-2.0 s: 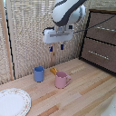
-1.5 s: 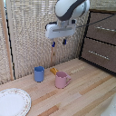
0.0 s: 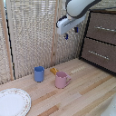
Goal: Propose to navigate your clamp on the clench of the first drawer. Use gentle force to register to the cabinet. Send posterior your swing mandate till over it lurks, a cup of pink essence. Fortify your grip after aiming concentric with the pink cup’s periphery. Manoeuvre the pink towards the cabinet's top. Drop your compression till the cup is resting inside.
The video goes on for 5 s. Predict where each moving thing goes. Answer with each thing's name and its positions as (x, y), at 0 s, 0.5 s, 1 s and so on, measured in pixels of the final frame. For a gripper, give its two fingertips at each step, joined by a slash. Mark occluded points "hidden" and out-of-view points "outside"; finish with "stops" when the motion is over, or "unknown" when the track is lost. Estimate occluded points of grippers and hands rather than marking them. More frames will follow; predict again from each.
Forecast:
gripper: (75, 32)/(67, 38) (77, 32)/(69, 39) (79, 31)/(72, 40) (82, 31)/(75, 40) (83, 29)/(78, 39) (90, 27)/(85, 37) (100, 25)/(94, 35) (110, 23)/(104, 34) (112, 25)/(106, 35) (108, 29)/(106, 31) (106, 29)/(105, 31)

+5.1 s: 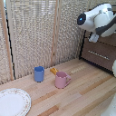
brown fabric drawer: (103, 28) (101, 30) (97, 33) (97, 33) stops
gripper: (105, 29)/(104, 31) (99, 31)/(99, 32) (91, 35)/(90, 36) (89, 35)/(88, 38) (87, 29)/(84, 37) (91, 32)/(85, 42) (90, 40)/(83, 49) (87, 46)/(79, 54) (81, 50)/(72, 56) (74, 55)/(64, 59) (72, 64)/(63, 67)

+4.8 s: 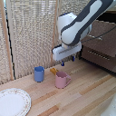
pink mug: (62, 80) (62, 80) (62, 80) (62, 80) (63, 79) (63, 72) (64, 61) (65, 50) (66, 39) (67, 27) (70, 16)
gripper: (73, 60)/(64, 64) (70, 69)/(62, 72) (72, 74)/(64, 77) (70, 76)/(66, 78) (66, 77)/(66, 77) (67, 70)/(67, 70) (66, 59)/(66, 59) (69, 49)/(68, 49) (71, 39)/(71, 39) (73, 28)/(72, 28) (74, 17)/(73, 17)

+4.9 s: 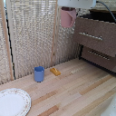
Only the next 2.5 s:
pink mug: (68, 17) (76, 11) (84, 7) (87, 4) (94, 1) (100, 2)
gripper: (73, 19)/(73, 19) (81, 11)/(80, 11) (90, 6)/(90, 6) (93, 4)/(92, 4) outside outside

